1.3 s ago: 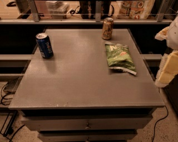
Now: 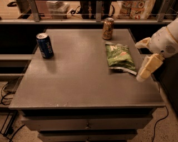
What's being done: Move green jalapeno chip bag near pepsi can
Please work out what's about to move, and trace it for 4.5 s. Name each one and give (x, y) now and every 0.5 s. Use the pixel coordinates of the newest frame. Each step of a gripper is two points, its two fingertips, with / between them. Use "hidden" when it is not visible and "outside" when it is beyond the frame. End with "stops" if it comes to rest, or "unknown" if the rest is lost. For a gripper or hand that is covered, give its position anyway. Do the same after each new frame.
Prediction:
green jalapeno chip bag: (120, 58) (120, 58) (120, 58) (120, 57) (119, 55) (117, 53) (110, 47) (103, 44) (91, 44) (75, 43)
robot gripper: (136, 45)/(139, 80) (134, 44)/(132, 75) (132, 43)/(125, 71) (128, 45)/(122, 67) (123, 47)/(119, 63) (118, 47)/(116, 58) (111, 40)/(110, 51) (104, 37)/(103, 47) (92, 37)/(91, 48) (76, 37)/(75, 48)

